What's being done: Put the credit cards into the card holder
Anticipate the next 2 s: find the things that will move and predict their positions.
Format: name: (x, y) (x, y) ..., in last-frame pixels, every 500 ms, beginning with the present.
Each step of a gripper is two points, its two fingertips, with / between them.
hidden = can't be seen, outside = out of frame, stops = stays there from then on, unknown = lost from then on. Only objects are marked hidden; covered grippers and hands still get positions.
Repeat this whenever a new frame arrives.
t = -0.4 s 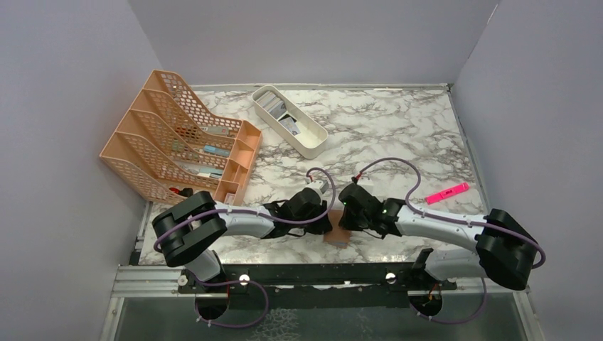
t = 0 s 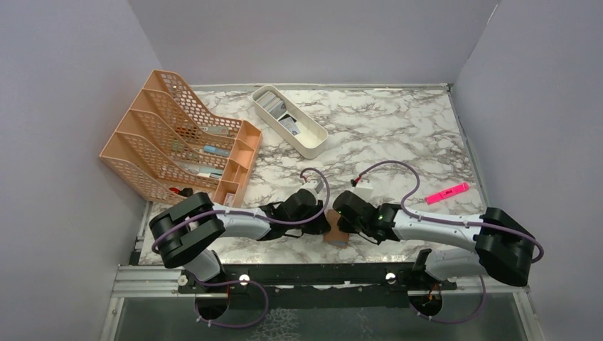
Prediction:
robot's left gripper: (328, 227)/(330, 228) (324, 220)/(328, 221) (311, 191)/(332, 197) (280, 175)/(303, 184) unknown
robot's right gripper: (340, 226)/(341, 226) (342, 228)/(345, 229) (338, 204)/(364, 206) (372, 190)/(396, 195) unknown

